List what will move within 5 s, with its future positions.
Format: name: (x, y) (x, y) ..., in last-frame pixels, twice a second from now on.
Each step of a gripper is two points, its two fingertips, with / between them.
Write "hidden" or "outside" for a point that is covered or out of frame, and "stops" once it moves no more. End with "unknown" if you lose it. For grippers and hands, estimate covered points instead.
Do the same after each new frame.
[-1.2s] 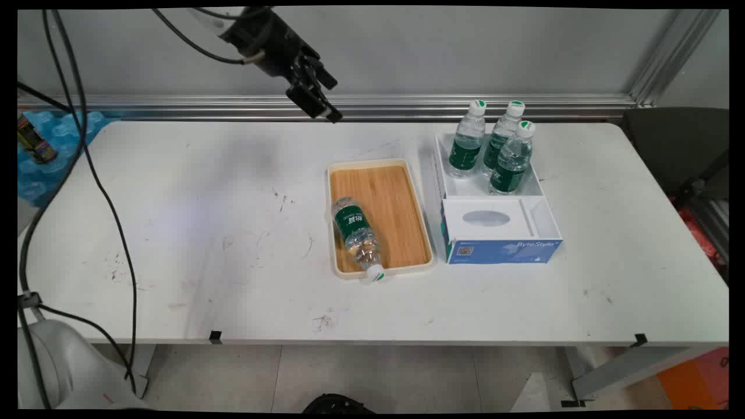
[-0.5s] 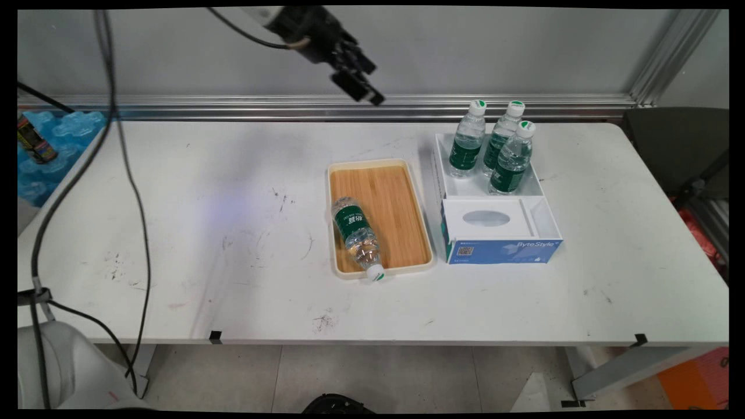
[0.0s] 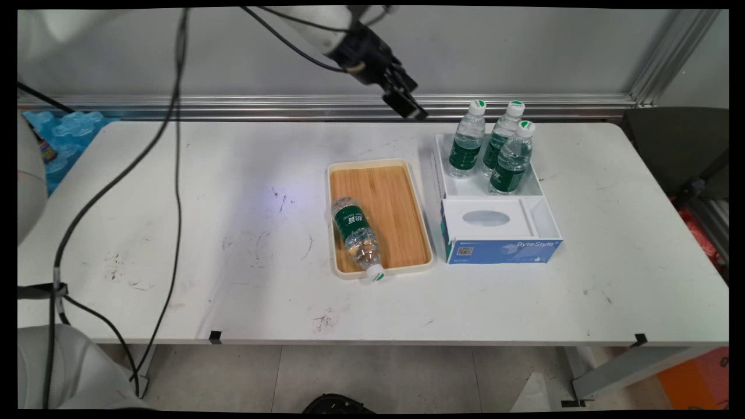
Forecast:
clear water bottle with green label: (468, 141) (468, 141) (468, 141) (467, 132) (466, 117) (465, 102) (438, 83) (391, 85) (360, 105) (361, 121) (376, 134)
black robot gripper: (411, 116)/(424, 115) (441, 136)/(452, 135) (461, 145)/(469, 140) (468, 139)/(476, 133) (467, 124)/(475, 117) (466, 109)/(475, 101) (438, 90)/(449, 85) (388, 92)/(402, 88) (354, 112)/(370, 108) (355, 129)/(371, 124) (370, 142)/(385, 136)

